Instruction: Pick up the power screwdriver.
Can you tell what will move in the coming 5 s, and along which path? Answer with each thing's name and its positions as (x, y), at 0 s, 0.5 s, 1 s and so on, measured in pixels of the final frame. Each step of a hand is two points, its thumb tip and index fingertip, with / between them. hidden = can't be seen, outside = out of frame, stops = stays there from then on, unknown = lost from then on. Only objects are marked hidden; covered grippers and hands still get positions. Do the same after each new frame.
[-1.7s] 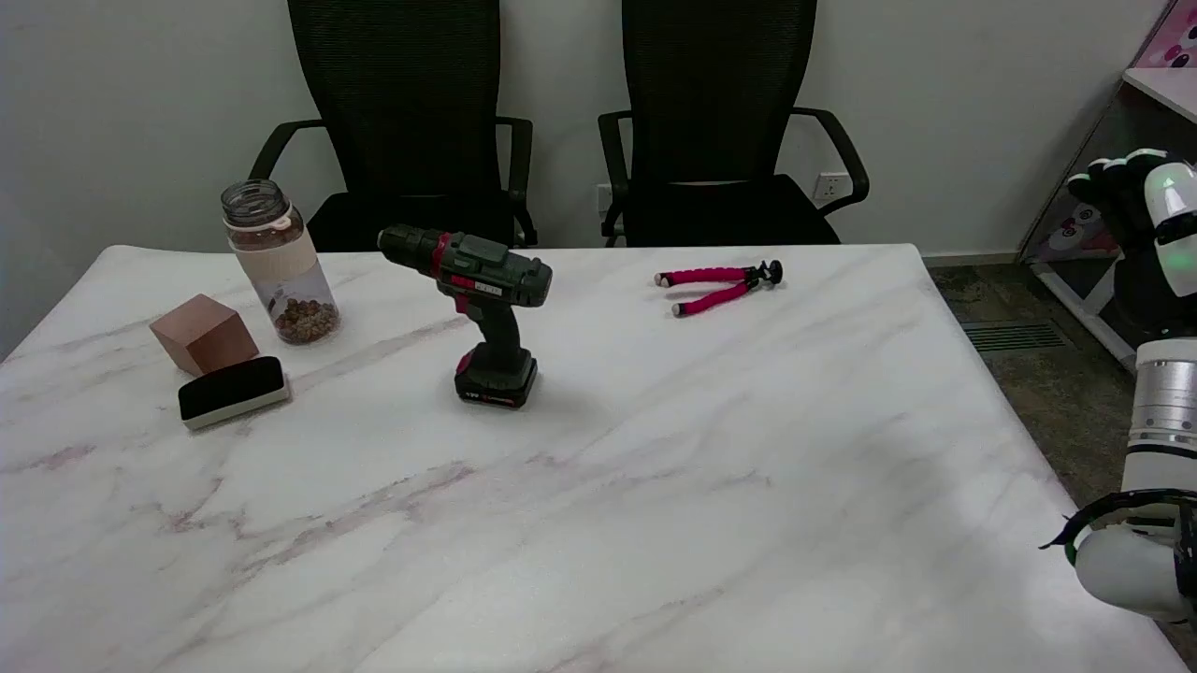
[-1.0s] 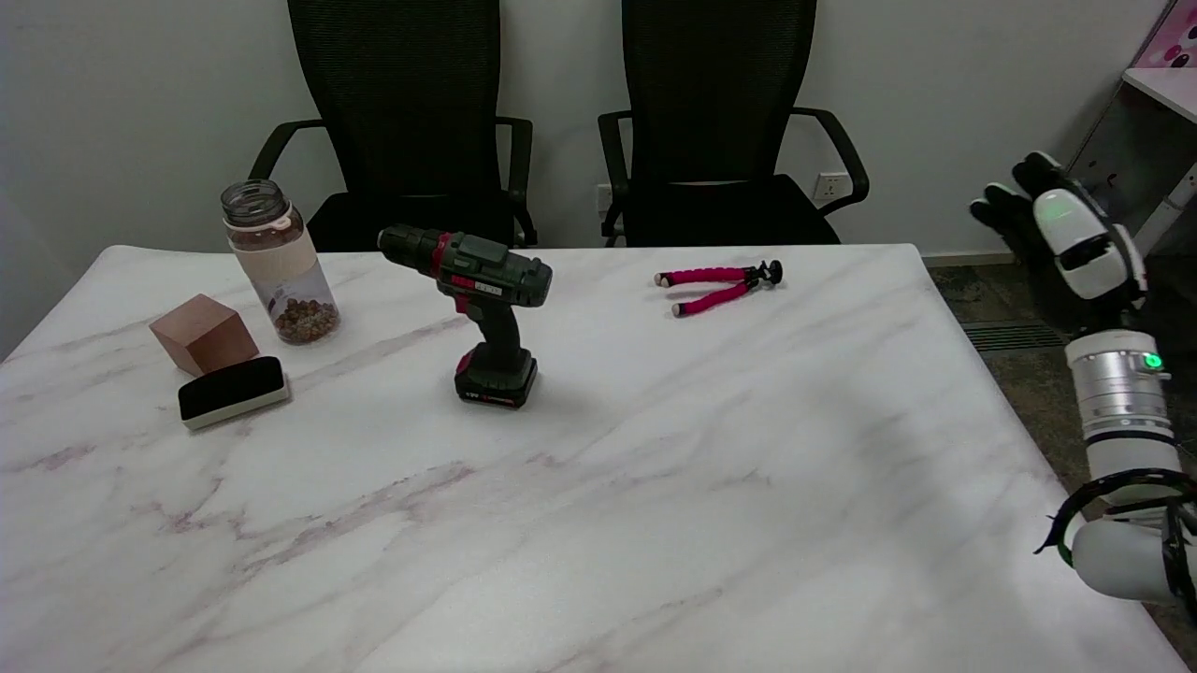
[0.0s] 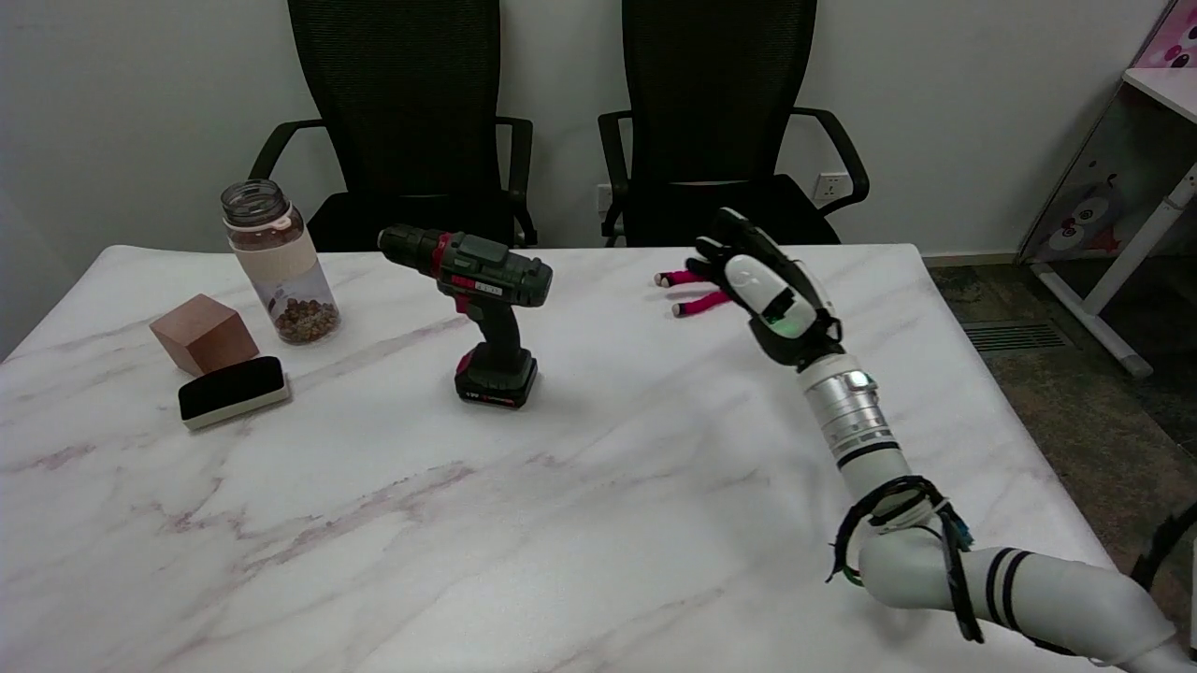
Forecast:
five-fingered robot hand: (733, 262)/(722, 211) (674, 292)/(662, 226) (614, 323)/(603, 240) (560, 341)/(558, 247) (519, 348)/(528, 256) (493, 349)/(507, 266) (486, 338)/(497, 271) (487, 324)/(493, 272) (484, 314)/(489, 273) (470, 322)/(486, 276) (468, 329)/(484, 280)

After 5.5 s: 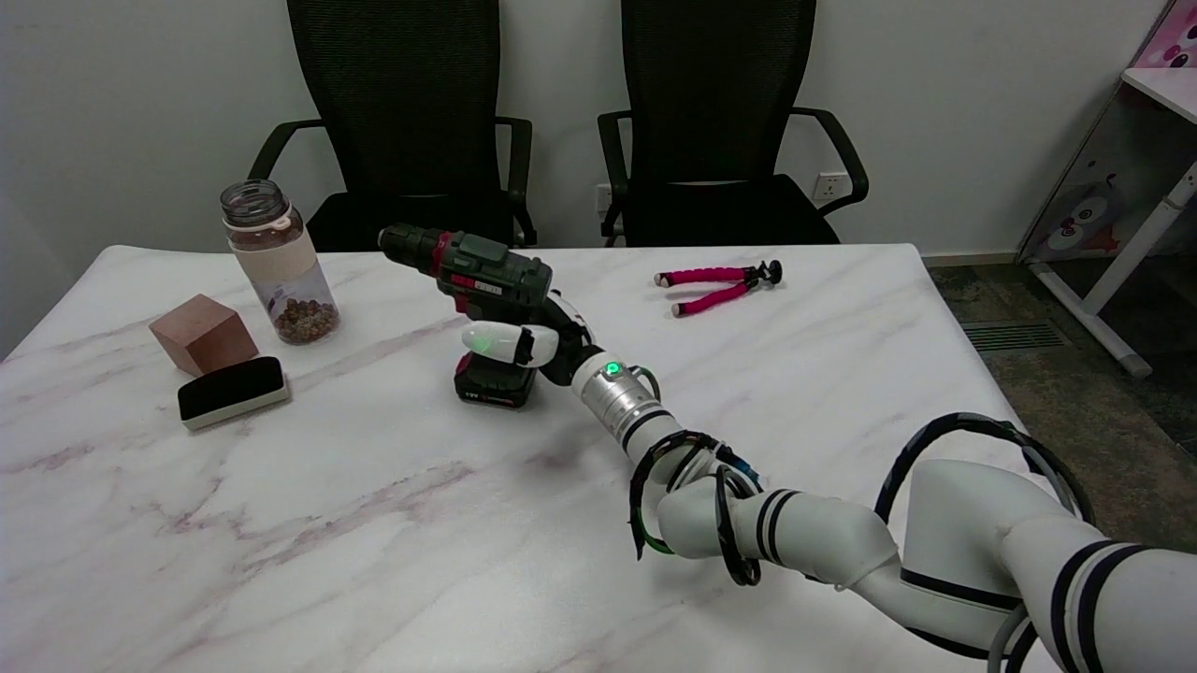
dark green and red power screwdriver: (479, 308) (479, 308) (478, 309) (482, 312) (485, 308) (483, 296) (481, 284) (479, 273) (477, 262) (477, 241) (476, 210)
five-fingered robot hand: (466, 335)/(481, 284) (453, 338)/(474, 293) (455, 335)/(468, 300) (453, 332)/(466, 304) (448, 324)/(463, 298) (443, 311)/(459, 286) (437, 299)/(454, 274) (436, 286)/(453, 259) (436, 274)/(454, 242) (434, 256)/(452, 223) (431, 227)/(448, 195)

